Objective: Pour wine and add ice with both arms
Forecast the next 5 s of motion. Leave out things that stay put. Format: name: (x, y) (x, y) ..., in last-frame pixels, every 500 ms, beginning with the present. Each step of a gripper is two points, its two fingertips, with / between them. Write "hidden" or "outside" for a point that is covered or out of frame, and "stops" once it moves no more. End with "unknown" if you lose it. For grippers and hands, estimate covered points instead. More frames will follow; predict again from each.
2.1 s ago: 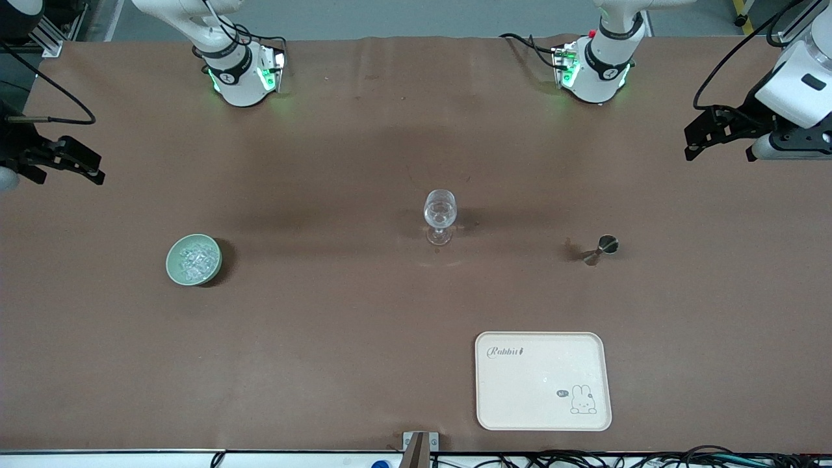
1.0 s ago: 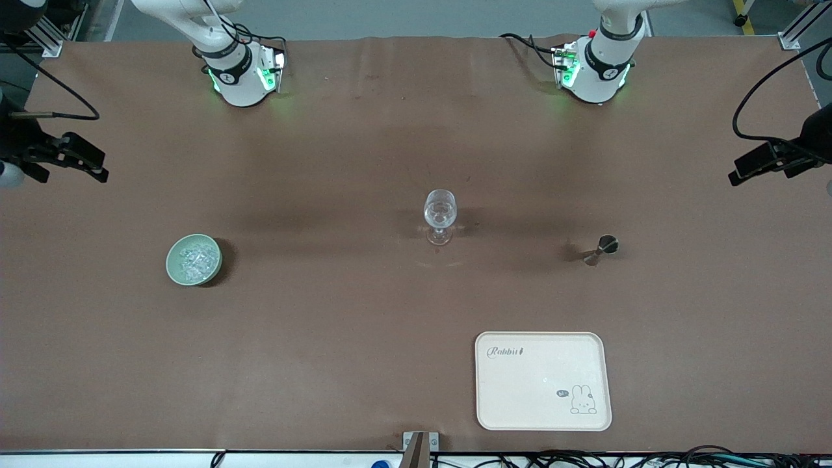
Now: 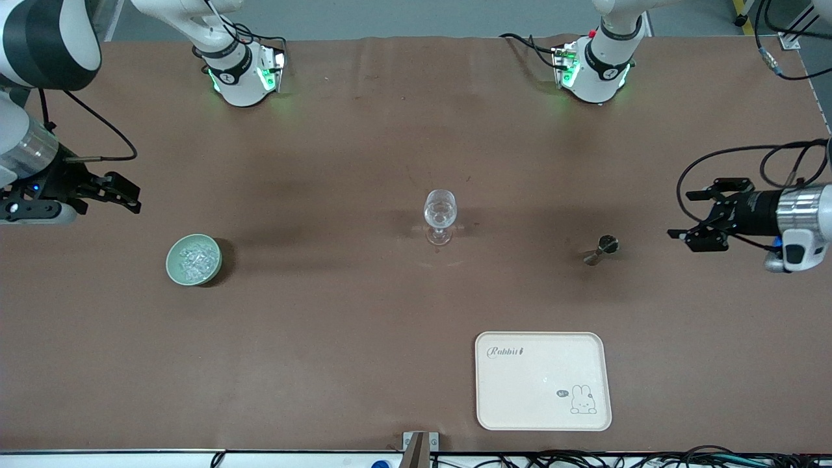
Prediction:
clear ice cube: (202, 255) (202, 255) (202, 255) (202, 255) (202, 255) (202, 255) (202, 255) (202, 255) (195, 256) (174, 259) (151, 261)
robot's left gripper: (671, 232)/(687, 198) (652, 247)/(663, 211) (641, 259)/(645, 225) (629, 265)/(632, 234) (615, 264)/(618, 238) (603, 263)/(606, 240) (595, 264)/(598, 242) (594, 262)/(597, 243) (593, 262)/(596, 243) (592, 258)/(594, 245) (592, 253)/(593, 246)
robot's right gripper: (87, 210)/(136, 209) (115, 222)/(155, 224) (141, 236)/(175, 239) (156, 248)/(184, 251) (168, 250)/(194, 252) (178, 250)/(199, 252) (185, 253)/(202, 255) (186, 255)/(200, 257) (189, 256)/(200, 257) (184, 260)/(194, 261) (140, 259)/(150, 261)

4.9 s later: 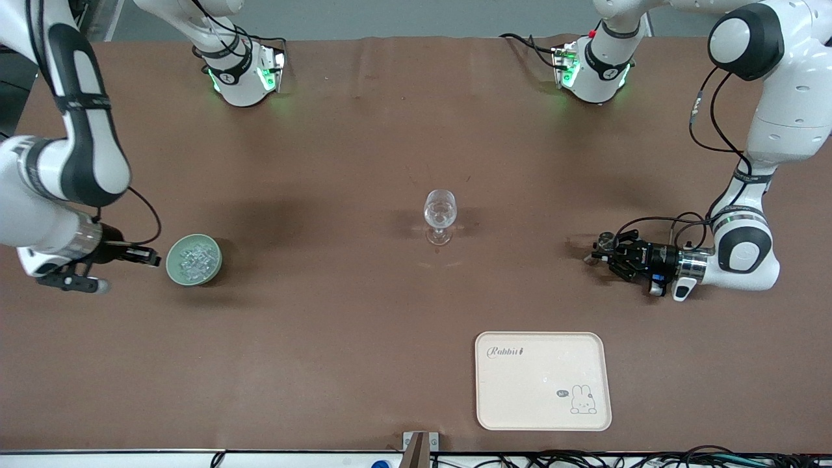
metal jigger: (599, 248) (598, 246) (592, 242) (583, 235) (558, 223) (529, 218) (502, 215) (481, 211) (473, 204) (467, 200) (462, 196)
clear ice cube: (156, 263) (114, 251) (99, 236) (99, 217) (103, 214) (98, 212) (93, 194) (88, 181) stops
robot's left gripper: (592, 254)/(593, 247) (591, 253)/(592, 246) (585, 250)/(586, 243) (573, 244)/(574, 236) (550, 231)/(552, 223) (520, 226)/(522, 217) (493, 224)/(495, 216) (473, 220)/(475, 211) (472, 213)/(473, 205) (467, 210)/(468, 201) (463, 206)/(465, 197)
robot's right gripper: (148, 260)/(158, 261) (91, 248)/(102, 250) (87, 230)/(99, 231) (90, 211)/(103, 211) (94, 210)/(107, 210) (91, 208)/(104, 208) (88, 188)/(102, 189) (82, 174)/(96, 175) (77, 177)/(91, 177) stops

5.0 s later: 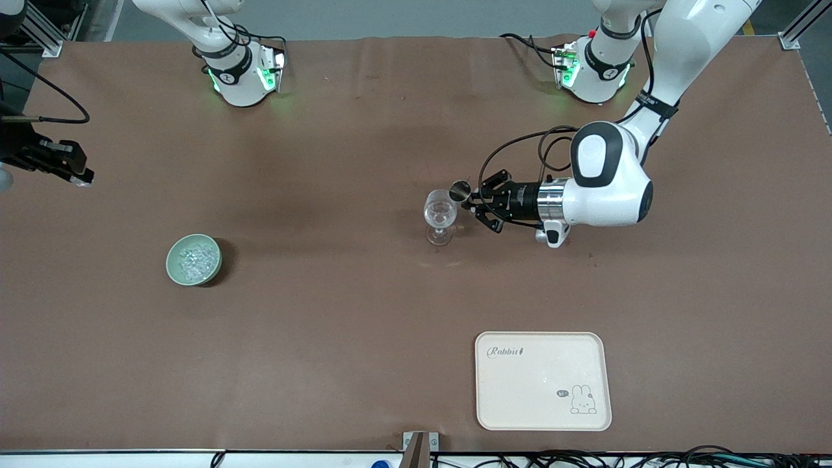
metal jigger: (462, 196) (459, 192) (459, 191) (458, 192) (456, 194) (456, 196) (472, 213) (513, 257) (555, 312) (585, 335) (595, 346)
clear ice cube: (83, 182) (83, 183) (83, 184) (83, 185) (83, 186) (83, 186) (91, 189) (117, 198) (228, 220) (347, 223) (422, 207)
robot's left gripper: (463, 206)/(465, 197) (462, 201)/(464, 193) (463, 201)/(465, 193) (463, 201)/(464, 193) (462, 202)/(463, 193) (460, 202)/(461, 194) (471, 217)/(471, 209) (510, 263)/(510, 254) (549, 319)/(547, 309) (582, 348)/(578, 338) (588, 356)/(584, 347)
robot's right gripper: (76, 177)/(90, 178) (76, 178)/(90, 178) (75, 179)/(89, 180) (76, 179)/(89, 180) (76, 180)/(90, 181) (76, 181)/(90, 181) (77, 181)/(91, 182) (105, 192)/(119, 193) (221, 215)/(234, 218) (335, 223)/(347, 228) (406, 205)/(417, 209)

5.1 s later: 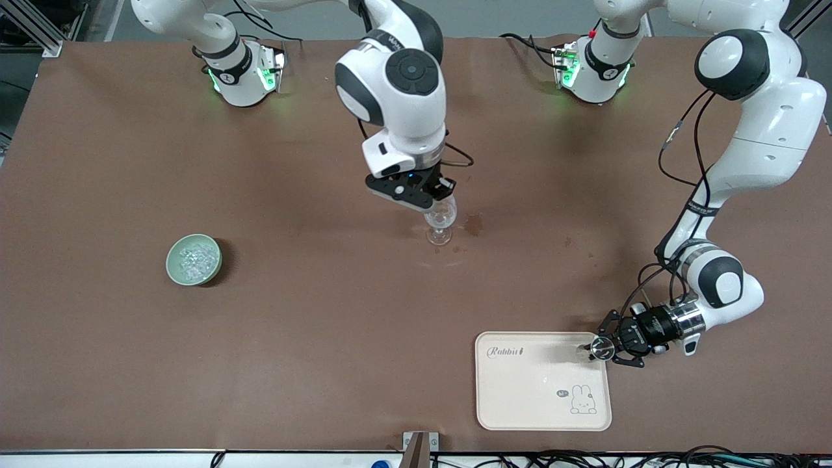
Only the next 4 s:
robot's left gripper: (590, 358)/(586, 350) (584, 368)/(580, 360) (580, 366)/(575, 358) (596, 379)/(578, 347) (628, 355)/(618, 316) (653, 317)/(658, 280) (656, 271)/(686, 244) (667, 227)/(716, 212) (681, 176)/(740, 170)
robot's right gripper: (416, 197)/(427, 201) (431, 192)/(442, 196) (433, 197)/(443, 201) (424, 191)/(454, 201) (371, 199)/(411, 215) (213, 234)/(260, 248) (103, 214)/(154, 223) (55, 183)/(109, 187) (27, 158)/(81, 157)

